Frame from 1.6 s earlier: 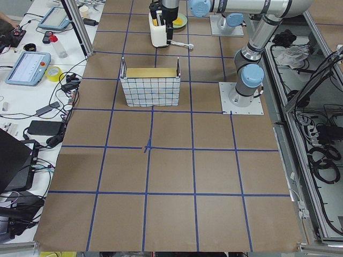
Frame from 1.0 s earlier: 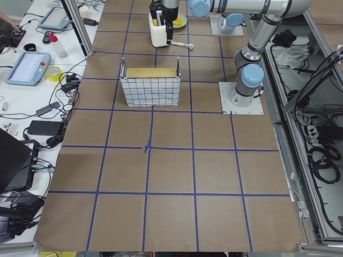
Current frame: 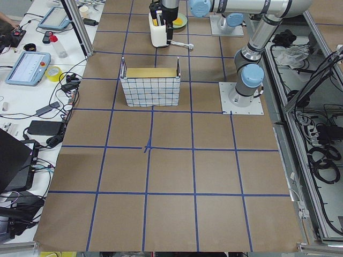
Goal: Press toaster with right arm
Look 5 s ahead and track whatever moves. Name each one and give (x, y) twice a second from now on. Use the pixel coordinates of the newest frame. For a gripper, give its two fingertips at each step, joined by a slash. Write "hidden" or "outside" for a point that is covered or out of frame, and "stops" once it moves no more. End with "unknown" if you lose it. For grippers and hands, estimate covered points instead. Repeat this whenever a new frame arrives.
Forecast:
robot's right gripper: outside outside outside outside outside outside (154, 4)/(154, 4) (153, 7)/(153, 7) (153, 8)/(153, 8) stops

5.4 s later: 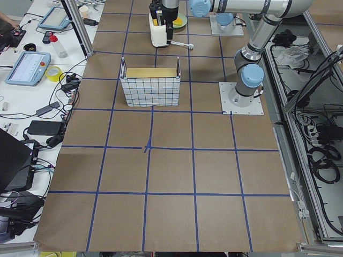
robot's right gripper: (153, 11)/(153, 11) (153, 12)/(153, 12) (153, 14)/(153, 14) (153, 16)/(153, 16) (154, 17)/(154, 17) (154, 15)/(154, 15) (155, 10)/(155, 10) (154, 2)/(154, 2) outside outside outside

